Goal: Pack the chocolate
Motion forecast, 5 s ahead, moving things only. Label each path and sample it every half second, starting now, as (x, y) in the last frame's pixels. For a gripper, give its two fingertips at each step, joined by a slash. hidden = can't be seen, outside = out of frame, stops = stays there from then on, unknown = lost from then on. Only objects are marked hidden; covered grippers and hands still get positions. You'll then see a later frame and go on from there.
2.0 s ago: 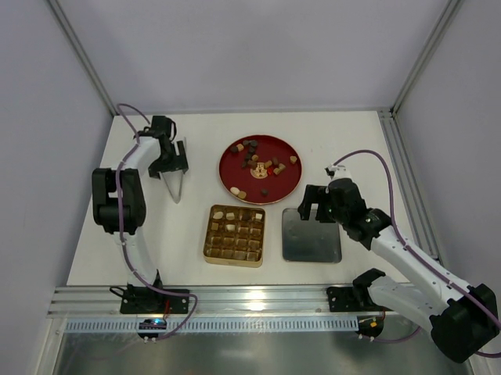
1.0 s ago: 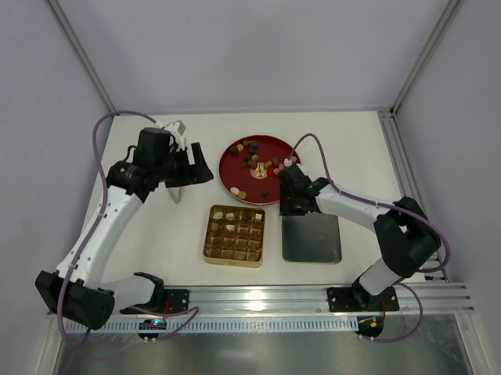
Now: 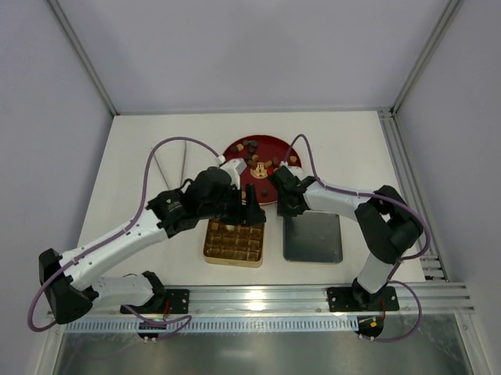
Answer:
tin lid with bear print and grey underside: (312, 235) (312, 233) (312, 232) (311, 231) (312, 230) (314, 229) (308, 224) (283, 203) (263, 191) (265, 198) (264, 201)
robot's left gripper: (248, 217)/(265, 218) (271, 222)/(284, 223) (279, 226)/(289, 227) (284, 228)/(294, 229) (288, 227)/(296, 227) (293, 228)/(296, 228) (294, 223)/(296, 223) (268, 200)/(269, 200) (244, 193)/(245, 192) (244, 195)/(245, 194) (241, 197)/(246, 193)
robot's right gripper: (284, 214)/(285, 214) (283, 207)/(284, 208) (284, 207)/(285, 207) (283, 206)/(284, 206) (282, 205)/(282, 205) (285, 205)/(286, 206) (284, 193)/(307, 198) (298, 190)/(324, 186) (259, 232)/(278, 208) (258, 222)/(267, 205) (260, 211)/(261, 209)

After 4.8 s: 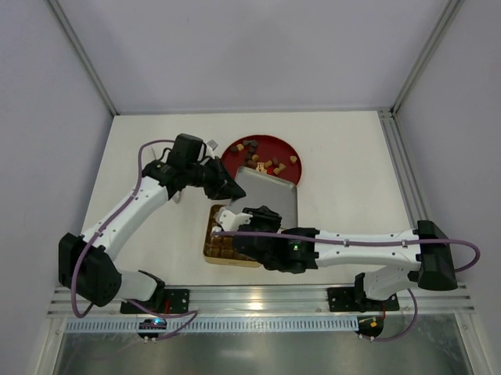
tin lid with bear print and grey underside: (265, 199) (262, 202) hidden (276, 205) (263, 208) (259, 214) (257, 223) (257, 229) (255, 231) (260, 232) (264, 234)
gold chocolate tin with compartments: (235, 235) (235, 235) (235, 235) (235, 235) (235, 235) (248, 236) (252, 236) stops
robot's left gripper: (243, 195)/(244, 194) (233, 182)/(248, 170) (191, 172)/(203, 164) (184, 228)/(189, 226) (201, 232)/(205, 229) (213, 233)/(217, 231) (215, 233)/(220, 229) stops
robot's right gripper: (260, 213)/(263, 206) (260, 209)/(261, 207) (285, 198)/(287, 196) (278, 205)/(279, 205) (270, 206)/(271, 206) (267, 211)/(268, 212) (265, 220)/(266, 220) (265, 225)/(266, 226) (265, 225)/(266, 227) (269, 224)/(271, 228) (273, 231)/(278, 235)

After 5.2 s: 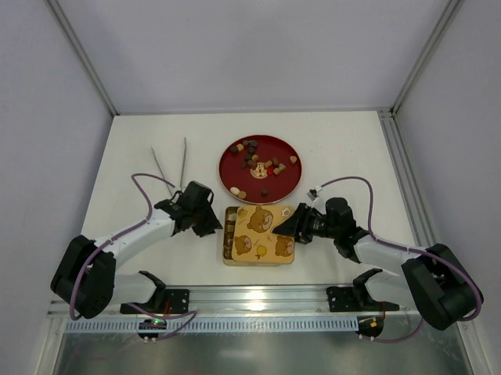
robot's left gripper: (215, 230)/(221, 227) (215, 230)/(221, 227) (216, 230)/(221, 226) (217, 230)/(223, 227) (219, 232)/(225, 228) (221, 234)/(227, 230) (216, 233)/(226, 228) (210, 226)/(223, 219) (219, 229)/(233, 222) stops
robot's right gripper: (273, 230)/(279, 235) (275, 226)/(282, 230) (281, 229)/(290, 233) (282, 228)/(291, 232) (282, 222)/(287, 225) stops

